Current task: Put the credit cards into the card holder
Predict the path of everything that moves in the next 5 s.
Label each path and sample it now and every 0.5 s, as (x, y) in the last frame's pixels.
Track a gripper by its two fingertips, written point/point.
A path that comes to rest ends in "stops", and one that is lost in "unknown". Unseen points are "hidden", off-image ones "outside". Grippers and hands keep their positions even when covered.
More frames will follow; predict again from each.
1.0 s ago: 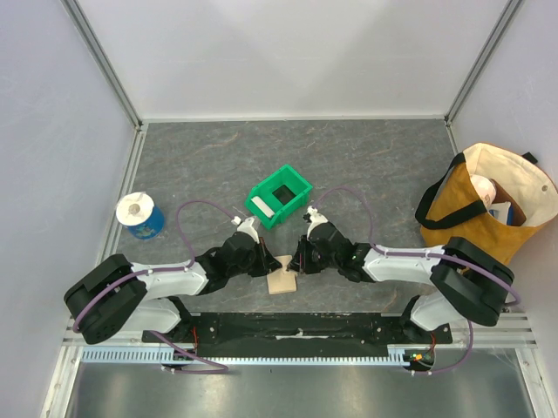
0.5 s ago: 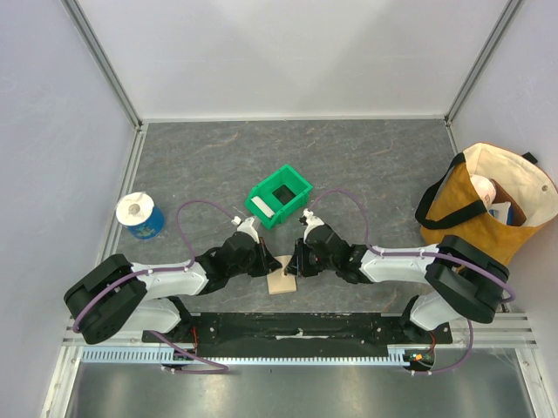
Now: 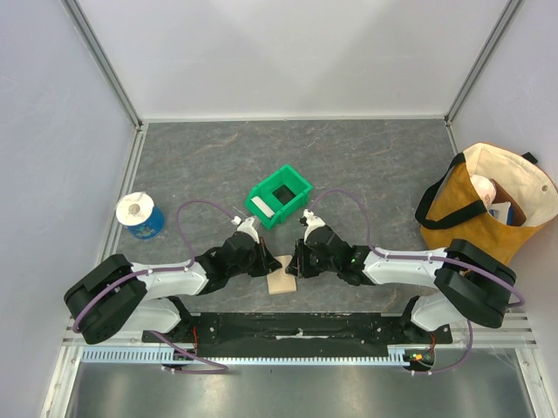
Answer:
robot's left gripper: (281, 265)/(281, 265) (281, 265)/(281, 265) (281, 265)/(281, 265) (280, 265)/(280, 265) (279, 264)/(279, 264) (277, 265)/(277, 265) (266, 262)/(272, 261) (261, 270)/(268, 269) (269, 269)/(276, 268) (246, 259)/(267, 256) (211, 228)/(235, 221)
robot's right gripper: (287, 271)/(289, 270) (286, 271)/(288, 271) (285, 271)/(286, 270) (285, 270)/(285, 270) (284, 271)/(284, 271) (284, 269)/(284, 269) (284, 270)/(285, 269) (287, 266)/(292, 264) (291, 271)/(297, 270) (312, 238)/(335, 237) (376, 208)/(404, 218)

